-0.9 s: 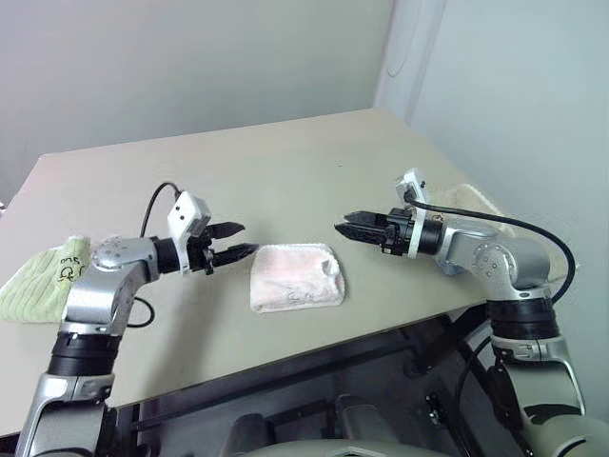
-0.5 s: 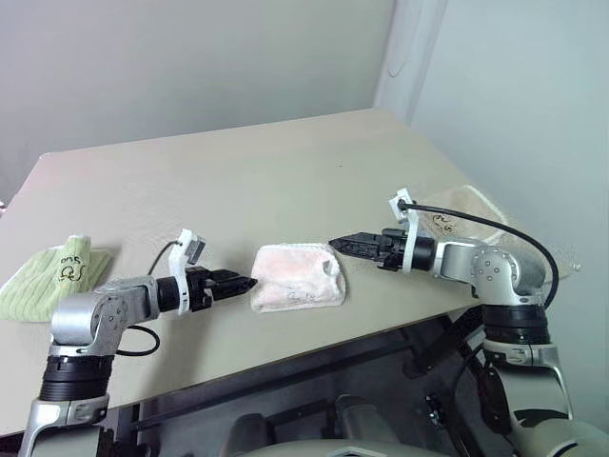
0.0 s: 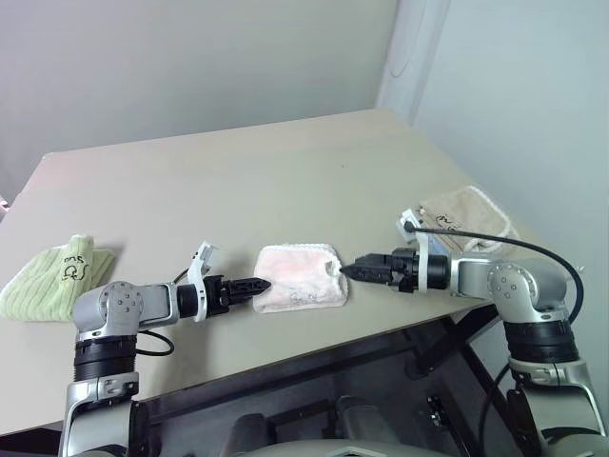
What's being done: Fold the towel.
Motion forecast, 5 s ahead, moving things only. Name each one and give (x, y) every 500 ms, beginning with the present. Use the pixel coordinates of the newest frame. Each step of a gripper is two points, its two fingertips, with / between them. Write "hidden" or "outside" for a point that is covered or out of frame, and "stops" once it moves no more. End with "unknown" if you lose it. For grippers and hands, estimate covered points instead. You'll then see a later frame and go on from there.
pink towel: (301, 277) (315, 277) (325, 280) (313, 271) (212, 252) (110, 233) (47, 229) (45, 221) (42, 253) (46, 254) (51, 255)
left gripper: (265, 285)/(271, 284) (293, 282)/(300, 278) (308, 290)/(315, 288) (298, 276)/(303, 273) (202, 256)/(206, 252) (105, 235)/(109, 232) (46, 231)/(49, 228) (43, 220)/(46, 216) (53, 263)/(56, 259) (61, 263)/(64, 258) (69, 263)/(73, 256)
right gripper: (353, 261)/(339, 269) (352, 261)/(337, 273) (359, 257)/(341, 268) (364, 256)/(348, 271) (349, 253)/(335, 268) (335, 250)/(322, 265) (324, 249)/(313, 266) (330, 256)/(319, 273) (339, 261)/(326, 279) stops

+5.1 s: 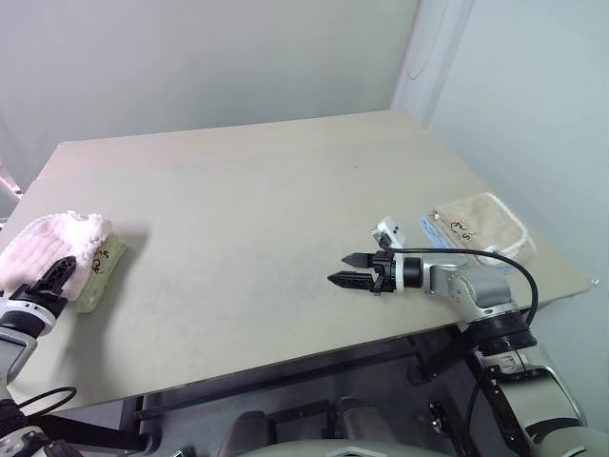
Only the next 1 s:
left gripper: (70, 263)/(74, 256) (98, 273)/(119, 274) (133, 284)/(169, 301)
right gripper: (342, 259)/(327, 277) (341, 251)/(329, 274) (341, 242)/(332, 270)

